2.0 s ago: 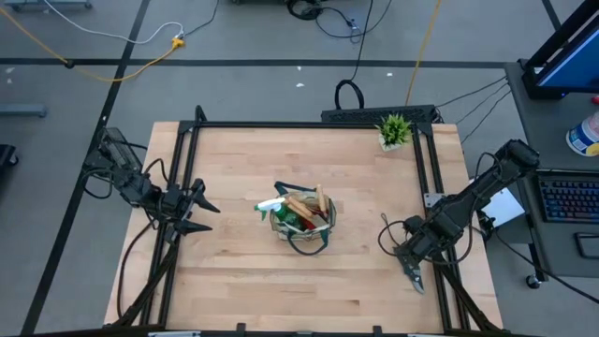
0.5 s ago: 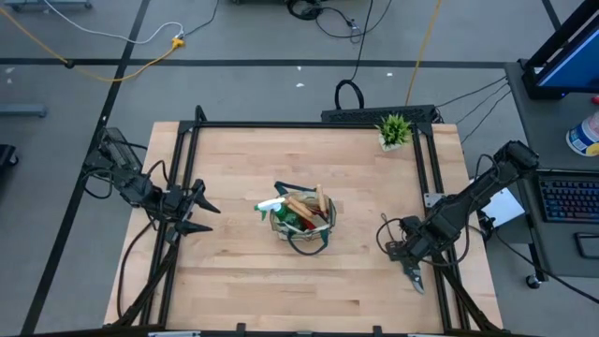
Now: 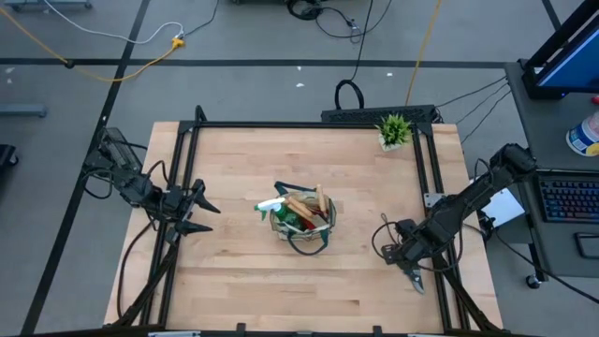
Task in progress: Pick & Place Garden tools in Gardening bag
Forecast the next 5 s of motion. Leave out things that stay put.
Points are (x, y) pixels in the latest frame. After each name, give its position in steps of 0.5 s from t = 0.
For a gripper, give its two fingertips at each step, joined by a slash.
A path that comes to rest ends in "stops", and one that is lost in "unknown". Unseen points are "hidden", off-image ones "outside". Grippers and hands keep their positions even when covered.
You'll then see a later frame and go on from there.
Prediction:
green-handled pruning shears: (411, 269) (411, 269) (411, 268) (408, 270) (401, 268) (386, 258) (369, 251) (355, 249) (355, 248) (362, 247) (359, 231)
robot's left gripper: (220, 214)/(212, 230) (220, 214)/(212, 230) (220, 214)/(212, 230) (220, 214)/(212, 230) (220, 214)/(212, 230) (222, 207)/(216, 223) (222, 207)/(216, 223) (222, 207)/(216, 223) (222, 206)/(216, 223) (221, 206)/(215, 222) (222, 201)/(217, 217)
robot's right gripper: (399, 259)/(411, 256) (399, 258)/(411, 256) (395, 257)/(407, 254) (397, 254)/(401, 253) (396, 256)/(398, 255) (380, 246)/(382, 245) (352, 242)/(352, 241) (347, 245)/(346, 243) (362, 242)/(360, 239) (395, 262)/(393, 258) (372, 236)/(371, 232)

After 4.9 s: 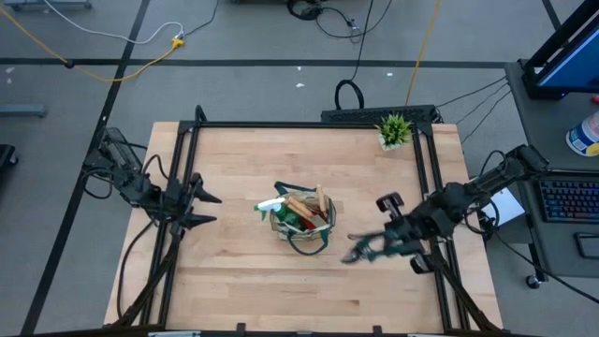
green-handled pruning shears: (368, 247) (353, 196) (358, 166) (330, 175) (312, 186) (311, 193) (307, 199) (303, 205) (300, 210) stops
robot's right gripper: (387, 252)/(385, 249) (353, 185)/(353, 182) (358, 165)/(360, 163) (328, 172)/(329, 170) (305, 185)/(306, 183) (310, 191)/(311, 190) (301, 205)/(302, 203) (298, 213)/(301, 207) (296, 218)/(299, 212) (297, 216)/(300, 209) (303, 208)/(304, 202)

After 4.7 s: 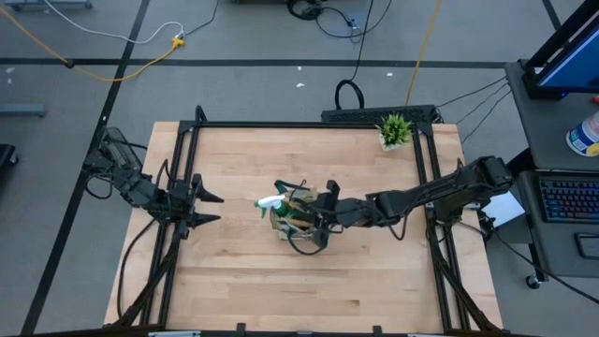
robot's right gripper: (298, 213)/(301, 206) (311, 208)/(311, 207) (338, 209)/(338, 209) (354, 214)/(354, 214) (375, 208)/(375, 208) (375, 210)/(375, 210) (381, 204)/(381, 203) stops

